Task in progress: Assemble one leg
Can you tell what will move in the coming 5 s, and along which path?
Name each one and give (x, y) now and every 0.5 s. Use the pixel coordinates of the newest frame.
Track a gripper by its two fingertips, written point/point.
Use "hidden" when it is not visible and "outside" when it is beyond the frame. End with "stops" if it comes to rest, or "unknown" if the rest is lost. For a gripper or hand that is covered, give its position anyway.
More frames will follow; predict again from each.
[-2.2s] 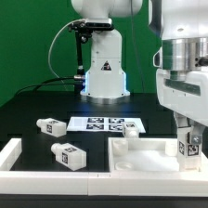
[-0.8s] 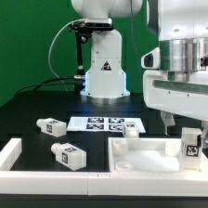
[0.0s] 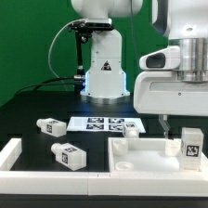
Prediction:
gripper: (174, 140)/outside (182, 142)/(206, 144) (185, 142)/(200, 145) (190, 142)/(196, 146) (180, 141)/outside (175, 142)/outside (183, 143)/(205, 144) (185, 142)/(199, 146) (189, 142)/(196, 147) (181, 141)/outside (177, 142)/outside

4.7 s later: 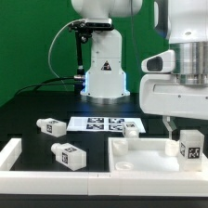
gripper: (179, 141)/outside (179, 143)/outside (184, 143)/(202, 145) (183, 142)/(196, 147) (186, 141)/(190, 147) (188, 141)/(189, 147) (189, 123)/(197, 133) (189, 124)/(197, 135) (184, 130)/outside (176, 137)/outside (181, 145)/(204, 147)

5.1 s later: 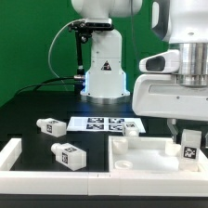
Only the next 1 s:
gripper: (182, 145)/(201, 147) (179, 144)/(197, 147) (180, 140)/(198, 142)

